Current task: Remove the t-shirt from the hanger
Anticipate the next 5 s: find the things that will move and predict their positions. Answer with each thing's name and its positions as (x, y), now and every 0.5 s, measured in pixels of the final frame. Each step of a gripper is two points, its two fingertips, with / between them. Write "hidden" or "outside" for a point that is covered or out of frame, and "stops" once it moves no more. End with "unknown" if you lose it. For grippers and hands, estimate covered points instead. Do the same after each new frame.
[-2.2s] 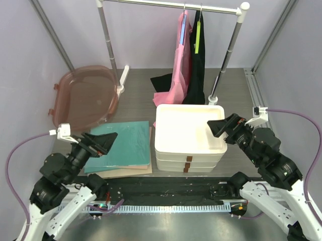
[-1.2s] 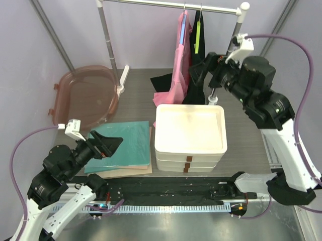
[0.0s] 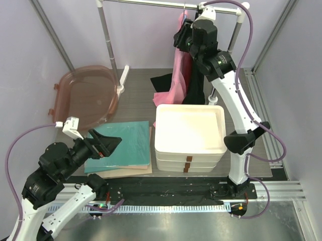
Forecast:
pink t-shirt: (177, 75) (174, 74) (166, 73) (153, 79) (144, 95) (145, 108) (147, 112) (146, 112) (145, 113) (143, 115) (142, 115)
blue hanger: (182, 33) (175, 30) (163, 31) (145, 39) (135, 59) (136, 77) (137, 81) (136, 83) (135, 87) (135, 94) (134, 100)
robot's left gripper: (108, 139)/(121, 137) (106, 138)/(119, 136) (106, 139)/(119, 137) (104, 140)/(117, 138) (105, 113)/(120, 109) (107, 80)/(119, 74) (113, 77)/(124, 72) (117, 75)/(123, 72) (121, 73)/(121, 73) (129, 79)/(129, 79) (120, 72)/(120, 72)
robot's right gripper: (175, 37)/(182, 38) (173, 33)/(175, 34) (158, 32)/(159, 33) (139, 40)/(140, 41) (133, 65)/(134, 66) (137, 84)/(139, 84) (137, 88)/(139, 88) (137, 91)/(138, 91) (137, 94)/(138, 93) (128, 97)/(129, 97) (132, 104)/(132, 104)

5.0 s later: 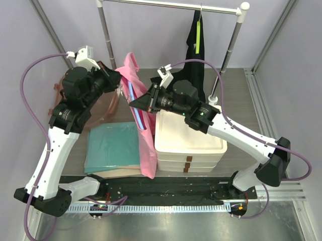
pink t-shirt: (142, 115) (144, 114) (144, 110) (143, 110) (142, 112) (141, 112) (138, 109) (135, 110) (140, 114) stops
blue hanger: (134, 100) (136, 101) (140, 103) (135, 99) (135, 99) (132, 101) (127, 103) (127, 105) (131, 92) (134, 87) (133, 86)
robot's left gripper: (120, 73)/(121, 73) (122, 60)/(122, 60) (126, 57)/(126, 57) (123, 51)/(123, 50) (119, 54)/(119, 54) (118, 60)/(119, 60) (114, 57)/(114, 57) (115, 64)/(115, 64) (113, 73)/(124, 68) (120, 112)/(127, 110) (125, 108)/(131, 100)
robot's right gripper: (132, 103)/(132, 103) (135, 109)/(135, 109) (139, 114)/(139, 113) (135, 113)/(135, 113) (136, 115)/(136, 114) (138, 119)/(138, 119) (128, 117)/(128, 117) (126, 112)/(126, 112) (129, 97)/(129, 97) (132, 91)/(132, 91) (130, 92)/(131, 92)

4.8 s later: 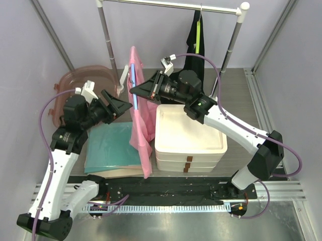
pink t-shirt: (141, 112) (141, 113) (139, 110) (140, 115) (141, 120) (142, 120) (141, 120) (140, 119) (140, 116) (139, 113) (140, 118)
blue hanger: (134, 86) (133, 87) (133, 89) (134, 91) (134, 94) (135, 94) (132, 93) (131, 93) (133, 95) (134, 96) (137, 100)
robot's left gripper: (124, 111)/(131, 104) (131, 105)/(136, 100) (128, 95)/(128, 95) (127, 79)/(127, 79) (115, 77)/(123, 73) (122, 81)/(131, 80) (117, 89)/(130, 88) (122, 84)/(129, 83) (111, 59)/(111, 59) (121, 59)/(121, 59) (121, 61)/(121, 61)
robot's right gripper: (131, 91)/(131, 91) (130, 93)/(130, 93) (131, 96)/(131, 96) (133, 100)/(133, 100) (134, 105)/(134, 105) (135, 106)/(135, 106) (131, 104)/(132, 104) (131, 104)/(131, 104) (134, 114)/(134, 114) stops

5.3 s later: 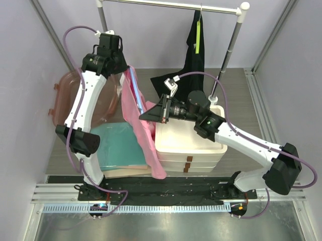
pink t-shirt: (140, 122) (143, 123) (137, 116) (134, 113) (134, 110) (130, 110) (121, 118) (120, 126) (120, 130) (120, 129) (119, 123)
blue hanger: (139, 101) (141, 95) (134, 76) (134, 61) (139, 59) (140, 55) (135, 50) (139, 38) (147, 29) (155, 29) (159, 35)
robot's left gripper: (124, 67)/(124, 67) (126, 74)/(126, 74) (119, 71)/(119, 71) (108, 68)/(117, 64) (109, 97)/(124, 98) (122, 113)/(127, 113) (105, 133)/(105, 133) (93, 140)/(93, 140) (95, 139)/(95, 139) (96, 137)/(96, 137) (97, 129)/(97, 129)
robot's right gripper: (139, 118)/(139, 118) (143, 117)/(143, 117) (132, 84)/(132, 84) (127, 65)/(127, 66) (132, 62)/(132, 62) (134, 58)/(134, 59) (132, 44)/(132, 44) (134, 27)/(134, 27) (145, 18)/(146, 19) (156, 17)/(156, 17) (159, 21)/(158, 24)

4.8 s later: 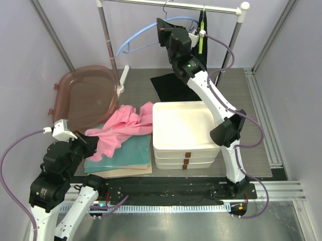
pink t-shirt: (120, 129) (118, 117) (116, 102) (104, 92) (92, 83) (78, 71) (83, 84) (98, 88) (93, 98) (95, 102) (96, 103)
blue hanger: (158, 32) (160, 38) (161, 39) (168, 43) (172, 38) (171, 41) (170, 41) (171, 43) (164, 43) (163, 40) (164, 39)
robot's left gripper: (98, 136)/(98, 136) (96, 108)/(96, 108) (98, 75)/(98, 75) (71, 36)/(71, 36) outside outside (53, 4)/(53, 4) (98, 54)/(98, 54) (73, 84)/(73, 84) (87, 101)/(87, 101) (82, 109)/(93, 95)
robot's right gripper: (159, 21)/(159, 21) (157, 26)/(158, 37) (156, 35)/(168, 50) (172, 72)/(189, 76) (186, 93)/(202, 93) (180, 102)/(197, 101) (181, 106)/(198, 104) (186, 109)/(202, 107) (187, 112)/(203, 112) (196, 107)/(214, 108) (197, 107)/(216, 108)

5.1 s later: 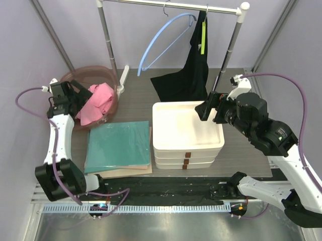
black t-shirt: (188, 75) (188, 75) (188, 75) (188, 75) (188, 75) (189, 73) (190, 68) (191, 68) (188, 74) (187, 74) (188, 70)
green hanger: (203, 38) (203, 38) (203, 38) (203, 38) (203, 38) (202, 37) (198, 36) (197, 36) (199, 37) (200, 37) (197, 36)
robot's left gripper: (80, 107)/(90, 93) (82, 107)/(92, 96) (108, 111)/(119, 105) (123, 120)/(132, 118) (125, 122)/(134, 122) (126, 123)/(135, 123) (127, 124)/(135, 124) (126, 124)/(135, 125) (126, 125)/(135, 125) (125, 126)/(134, 127) (125, 127)/(134, 128)
robot's right gripper: (197, 107)/(216, 108) (201, 105)/(221, 105) (203, 83)/(225, 83) (200, 45)/(215, 46) (206, 40)/(215, 42) (207, 35)/(213, 37) (198, 36)/(204, 40) (197, 43)/(204, 47) (197, 33)/(207, 40) (193, 36)/(198, 40) (193, 34)/(195, 36)

